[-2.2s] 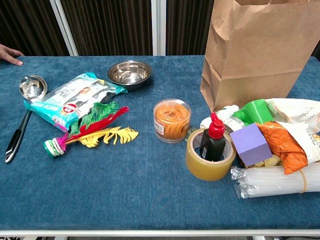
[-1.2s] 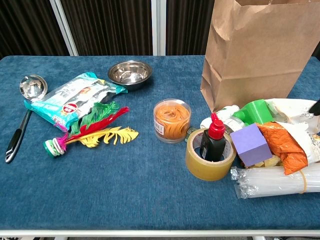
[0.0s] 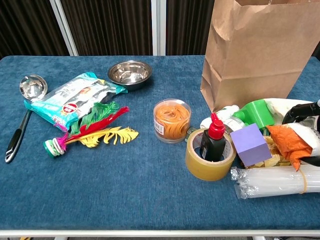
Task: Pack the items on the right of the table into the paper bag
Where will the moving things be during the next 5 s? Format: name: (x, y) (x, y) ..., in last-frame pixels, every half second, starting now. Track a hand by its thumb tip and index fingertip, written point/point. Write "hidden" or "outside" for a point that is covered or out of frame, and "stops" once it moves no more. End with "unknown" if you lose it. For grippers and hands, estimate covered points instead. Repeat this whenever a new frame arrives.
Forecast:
orange and white snack bag: (297, 143) (305, 74) hidden hidden hidden hidden hidden hidden hidden hidden hidden
right robot hand: (301, 158)/(285, 128) (316, 95)/(303, 55) outside outside outside outside outside outside outside outside (308, 128)/(304, 102)

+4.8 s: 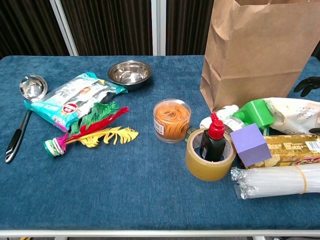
white snack pouch: (295, 116) (293, 116) (297, 93) (294, 57) hidden hidden (260, 2) hidden hidden hidden hidden
right robot hand: (310, 131)/(302, 95) (305, 125)/(307, 113) (318, 103)/(317, 90) outside outside outside outside outside outside (311, 115)/(283, 66) (286, 143)/(263, 101)

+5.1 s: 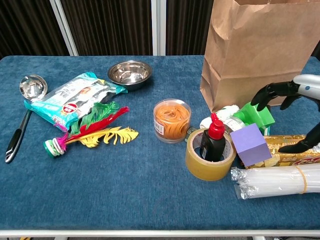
purple cube: (251, 145) (251, 145) (251, 143) (253, 115) (254, 40) hidden hidden hidden hidden hidden hidden
right robot hand: (279, 150)/(258, 109) (264, 154)/(247, 117) (252, 155)/(239, 125) (251, 118)/(244, 98) (253, 43)/(246, 17) outside outside outside (286, 79)/(266, 39) (306, 135)/(296, 96) (319, 189)/(307, 152)

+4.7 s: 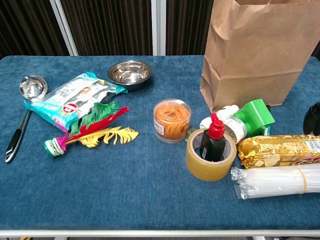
pack of clear straws: (278, 181) (278, 181) (278, 181) (277, 180) (277, 174) (274, 90) hidden hidden hidden hidden (287, 2)
right robot hand: (319, 173)/(315, 134) (319, 200)/(302, 163) (319, 201)/(300, 164) (316, 200)/(294, 166) (315, 186)/(298, 159) outside outside outside outside outside outside

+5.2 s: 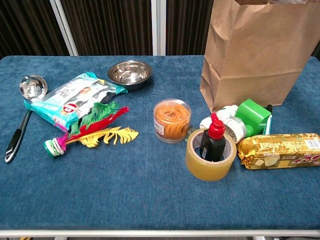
pack of clear straws: (287, 2) (243, 2) stops
gold biscuit pack: (281, 151) (281, 151) (281, 151) (281, 151) (281, 151) (281, 151) (281, 152) (281, 154) (279, 134) (273, 82) hidden
right robot hand: outside outside outside (287, 92)/(262, 56) (302, 157)/(282, 134) (292, 160)/(265, 129) (290, 164)/(264, 134) (288, 167)/(267, 139) (285, 147)/(269, 119) (278, 99)/(266, 63) outside

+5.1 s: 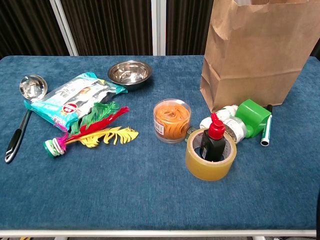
right robot hand: outside outside outside outside outside outside (259, 110)/(230, 81) (259, 137)/(226, 113) (252, 142)/(220, 118) (247, 145)/(222, 120) (245, 143)/(223, 121)

